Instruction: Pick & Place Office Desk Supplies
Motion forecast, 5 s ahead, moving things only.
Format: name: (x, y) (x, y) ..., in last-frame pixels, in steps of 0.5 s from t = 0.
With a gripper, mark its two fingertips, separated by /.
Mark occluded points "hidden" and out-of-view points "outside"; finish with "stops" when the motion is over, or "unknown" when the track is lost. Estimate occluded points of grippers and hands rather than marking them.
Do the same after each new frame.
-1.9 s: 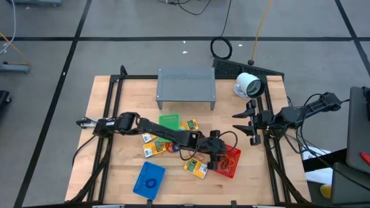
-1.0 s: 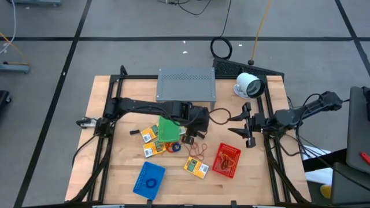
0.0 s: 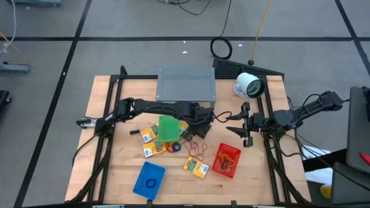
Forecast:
robot's left gripper: (202, 125)/(198, 131) (206, 130)/(203, 135) (203, 131)/(200, 136) (203, 133)/(199, 138) (200, 134)/(197, 139) (199, 134)/(199, 134) (201, 134)/(201, 135) (204, 133)/(204, 133) (210, 134)/(210, 134) (221, 148)/(221, 148) (231, 157)/(231, 157)
robot's right gripper: (227, 126)/(226, 118) (226, 126)/(226, 118) (225, 127)/(225, 119) (224, 127)/(224, 120) (222, 129)/(222, 121) (222, 128)/(222, 120) (229, 126)/(228, 118) (245, 120)/(243, 112) (260, 122)/(257, 113) (255, 111)/(255, 102) (255, 111)/(255, 103)

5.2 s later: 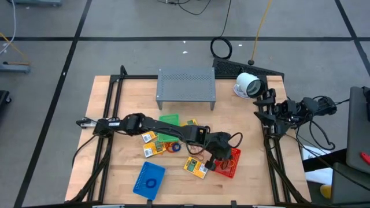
robot's left gripper: (230, 159)/(230, 159) (229, 162)/(229, 162) (230, 160)/(229, 163) (230, 155)/(227, 162) (229, 154)/(227, 163) (228, 148)/(225, 158) (218, 163)/(209, 171) (210, 142)/(203, 153) (174, 116)/(173, 127) (155, 112)/(156, 122) (150, 115)/(150, 125)
robot's right gripper: (254, 112)/(253, 103) (249, 115)/(249, 106) (248, 116)/(247, 107) (247, 116)/(246, 108) (247, 117)/(246, 108) (245, 118)/(245, 109) (237, 122)/(236, 114) (234, 123)/(233, 115) (232, 123)/(231, 115) (205, 122)/(206, 114) (194, 140)/(195, 133)

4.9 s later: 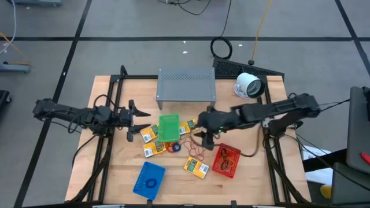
robot's right gripper: (193, 135)/(195, 128) (192, 156)/(195, 151) (194, 154)/(197, 149) (197, 155)/(197, 148) (201, 156)/(197, 150) (202, 154)/(199, 149) (198, 154)/(197, 148) (199, 151)/(199, 144) (198, 150)/(199, 144) (191, 150)/(193, 144) (190, 155)/(192, 149)

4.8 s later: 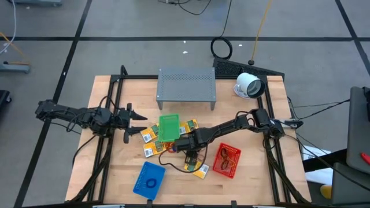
tangled thin red bands: (194, 148) (194, 148) (194, 148) (194, 148) (192, 149) (188, 149) (182, 151) (183, 153) stops
robot's right gripper: (190, 154)/(192, 148) (191, 154)/(192, 150) (192, 152)/(192, 152) (188, 149)/(188, 149) (185, 145)/(185, 145) (179, 145)/(179, 145) (180, 145)/(180, 145) (172, 148)/(172, 148) (179, 144)/(179, 144) (203, 143)/(203, 143) (229, 148)/(229, 148)

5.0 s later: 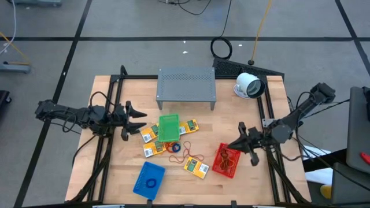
robot's right gripper: (228, 147)/(228, 147) (234, 154)/(234, 154) (234, 158)/(234, 158) (233, 158)/(233, 158) (233, 158)/(232, 158) (233, 159)/(232, 156) (233, 160)/(231, 155) (230, 160)/(229, 155) (228, 164)/(227, 159) stops

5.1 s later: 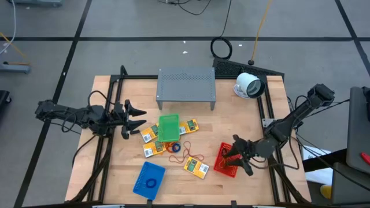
robot's right gripper: (225, 165)/(223, 159) (218, 156)/(215, 148) (197, 143)/(196, 136) (187, 141)/(187, 135) (181, 142)/(180, 135) (172, 143)/(172, 137) (171, 141)/(171, 135) (175, 139)/(175, 134) (176, 140)/(176, 134) (174, 140)/(174, 135) (174, 140)/(174, 140)

